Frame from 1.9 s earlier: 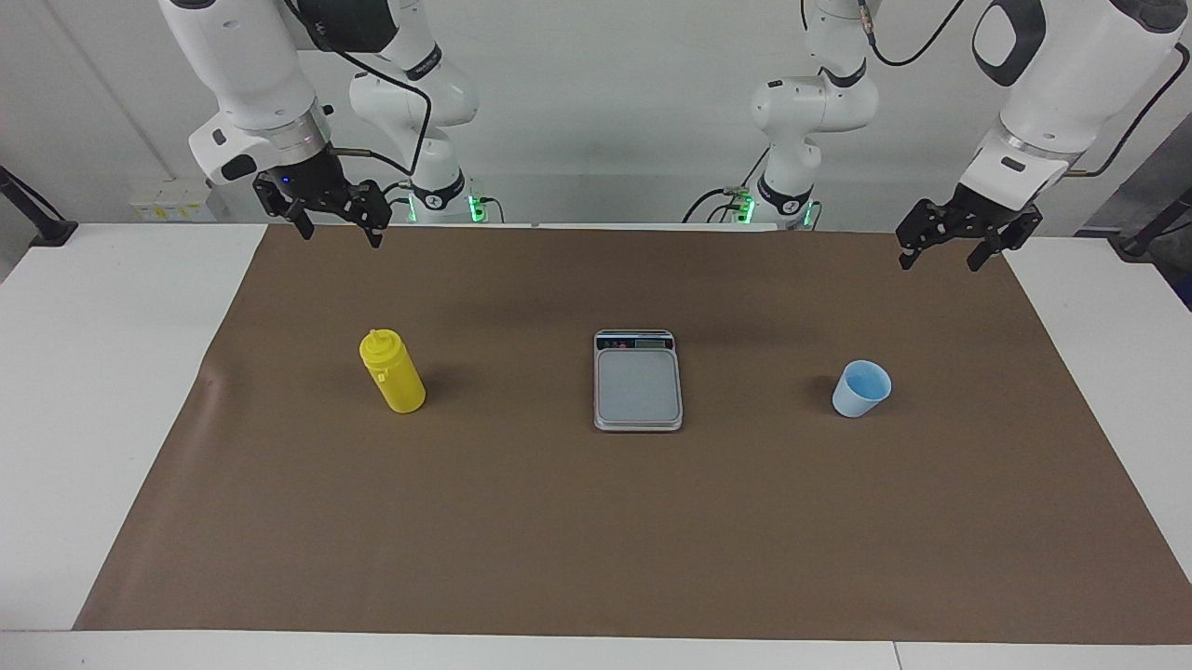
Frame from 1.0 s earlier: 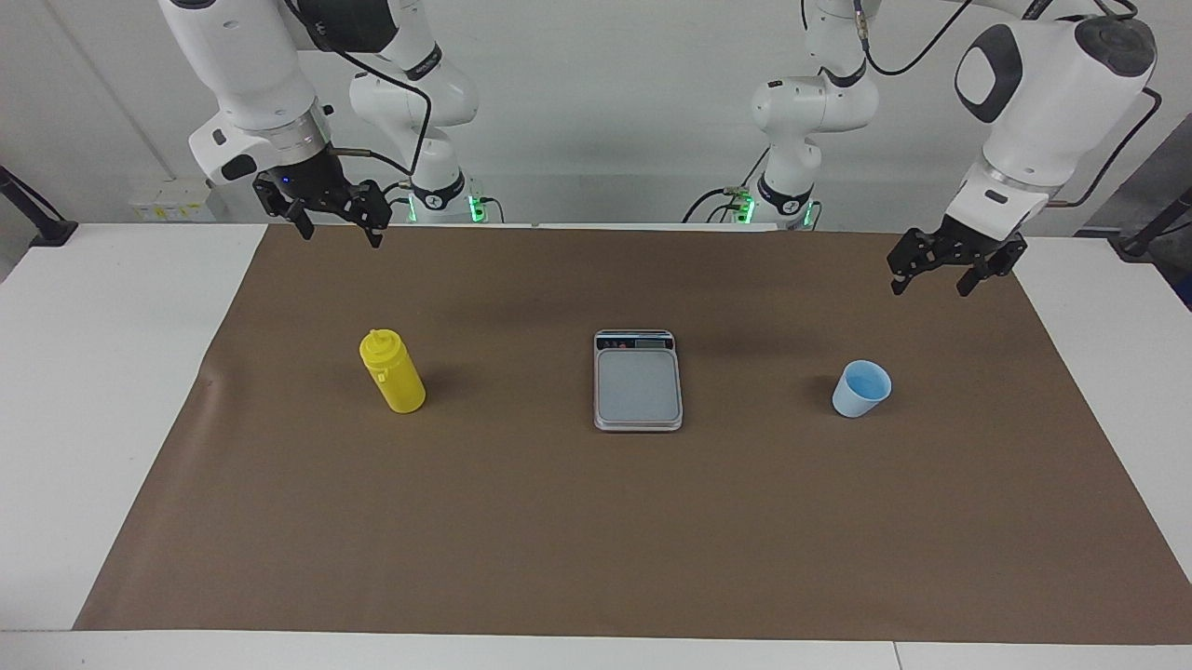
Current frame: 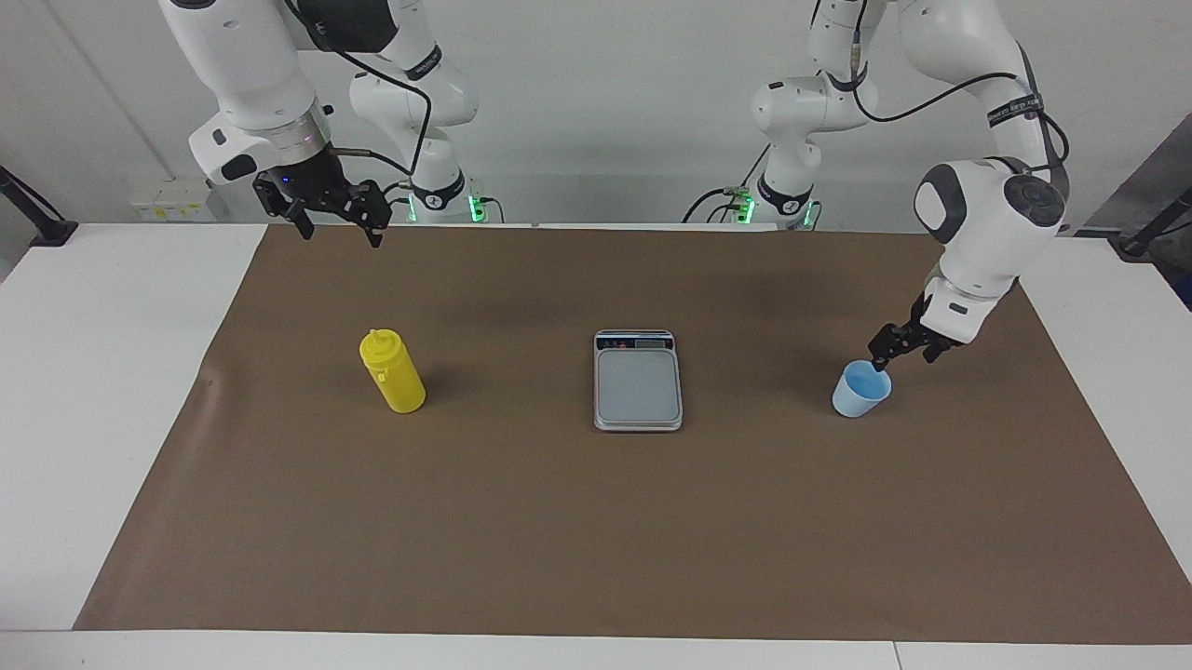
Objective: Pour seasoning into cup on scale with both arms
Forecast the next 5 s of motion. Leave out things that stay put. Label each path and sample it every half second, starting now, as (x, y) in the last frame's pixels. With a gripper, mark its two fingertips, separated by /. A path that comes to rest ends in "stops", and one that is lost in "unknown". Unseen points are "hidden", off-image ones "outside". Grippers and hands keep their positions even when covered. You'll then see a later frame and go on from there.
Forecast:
light blue cup: (861, 389) (861, 389) (861, 389) (867, 386) (849, 373) (759, 360) (672, 362) (641, 374) stops
left gripper: (307, 238)/(376, 246) (307, 238)/(376, 246) (307, 238)/(376, 246) (307, 238)/(376, 246) (307, 238)/(376, 246) (307, 238)/(376, 246) (307, 238)/(376, 246) (307, 238)/(376, 246) (307, 238)/(376, 246) (306, 238)/(375, 247) (263, 234)/(328, 249)
right gripper: (877, 370)/(927, 361) (861, 380)/(893, 375) (854, 384)/(870, 384) (869, 380)/(878, 384) (857, 368)/(864, 375) (767, 351)/(775, 358) (682, 352)/(690, 360) (652, 365)/(660, 372) (654, 374)/(663, 379) (646, 378)/(665, 381) (646, 387)/(696, 383)

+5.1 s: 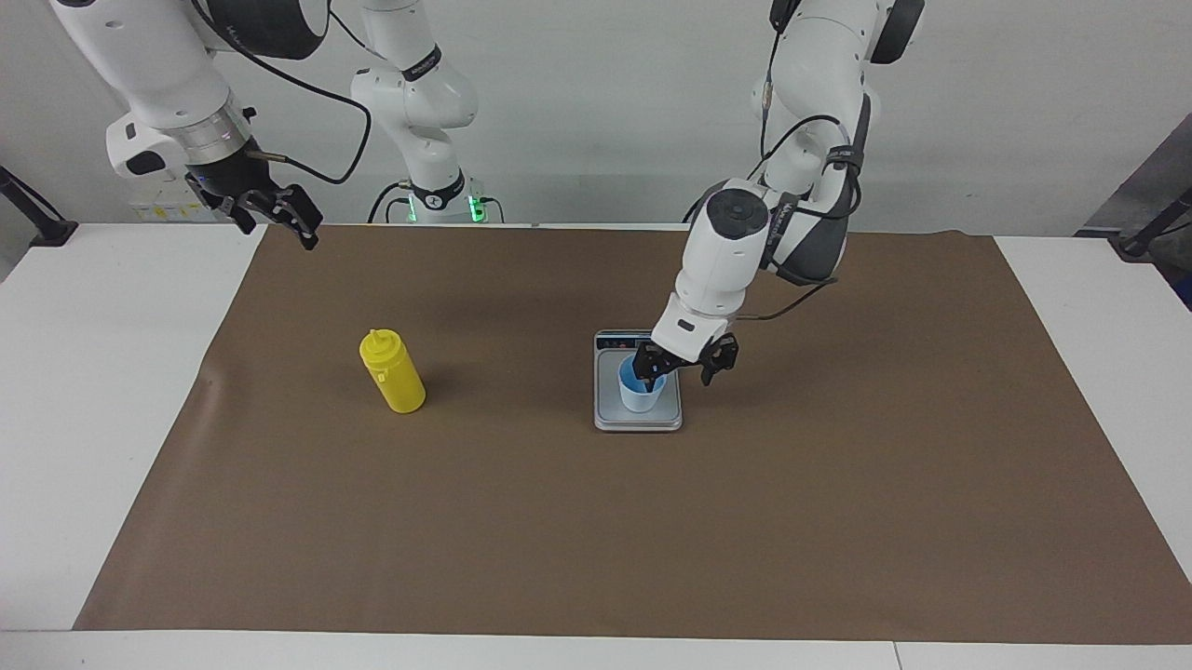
yellow squeeze bottle: (393, 370) (393, 370) (393, 370) (393, 370) (393, 370) (393, 370) (393, 370) (394, 369) (404, 369) (424, 374) (480, 382)
left gripper: (248, 233)/(311, 249) (255, 233)/(318, 249) (252, 235)/(313, 250) (298, 286)/(313, 299) (307, 323)/(311, 366) (334, 346)/(334, 396) (364, 348)/(369, 400) (381, 344)/(389, 391) (395, 344)/(400, 387) (419, 347)/(414, 389) (482, 361)/(468, 396)
right gripper: (648, 389)/(706, 383) (729, 370)/(788, 359) (831, 334)/(897, 329) (884, 292)/(954, 293) (898, 270)/(968, 272) (901, 261)/(970, 263) stops

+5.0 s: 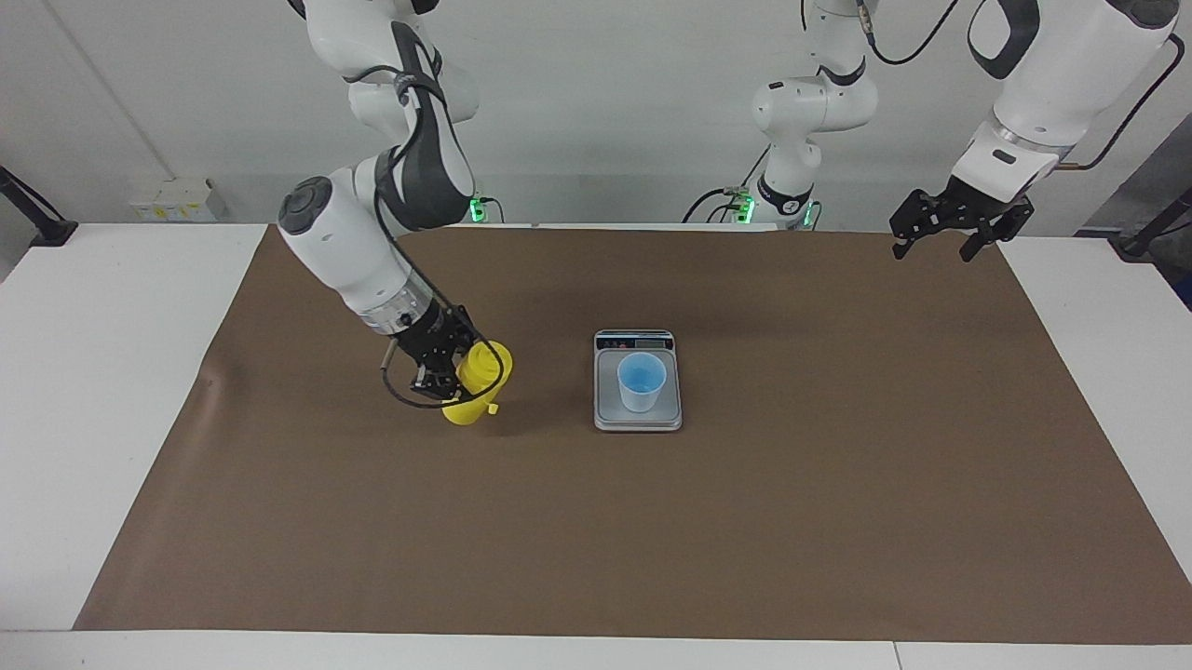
yellow squeeze bottle: (477, 381) (535, 385) (555, 393) (562, 417) (557, 432) (559, 432) (561, 437) (564, 435) (562, 435) (558, 419) (540, 392)
left gripper: (479, 361)/(464, 396) (535, 365)/(525, 396) (563, 372)/(553, 400) (575, 389)/(568, 419) (561, 398)/(568, 430) (561, 398)/(572, 428) (561, 404)/(576, 434) (563, 402)/(579, 432) (563, 401)/(579, 431) (567, 390)/(565, 419) (541, 368)/(533, 399)

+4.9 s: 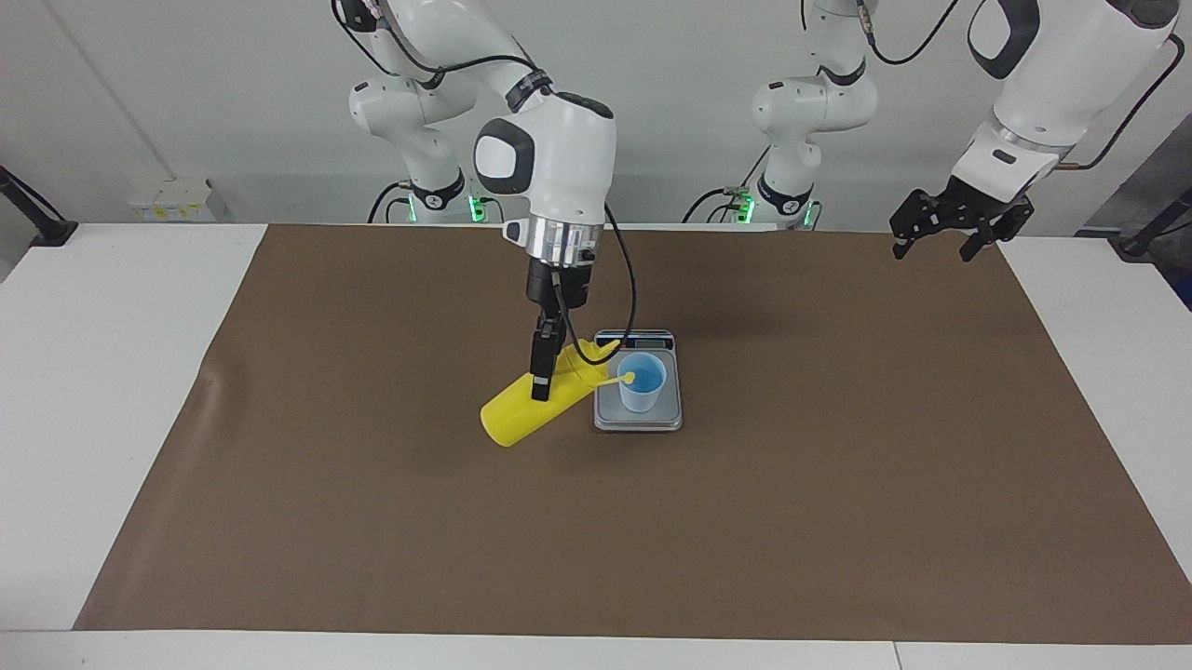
yellow squeeze bottle: (546, 395) (516, 382) (486, 370) (437, 369) (417, 370) stops
left gripper: (548, 370)/(540, 400) (517, 358)/(506, 395) (485, 346)/(473, 389) (430, 341)/(426, 387) (410, 340)/(410, 387) (418, 337)/(415, 384) (401, 325)/(399, 383) (373, 329)/(378, 372) (361, 339)/(364, 355) (328, 314)/(374, 322) (306, 288)/(370, 296)

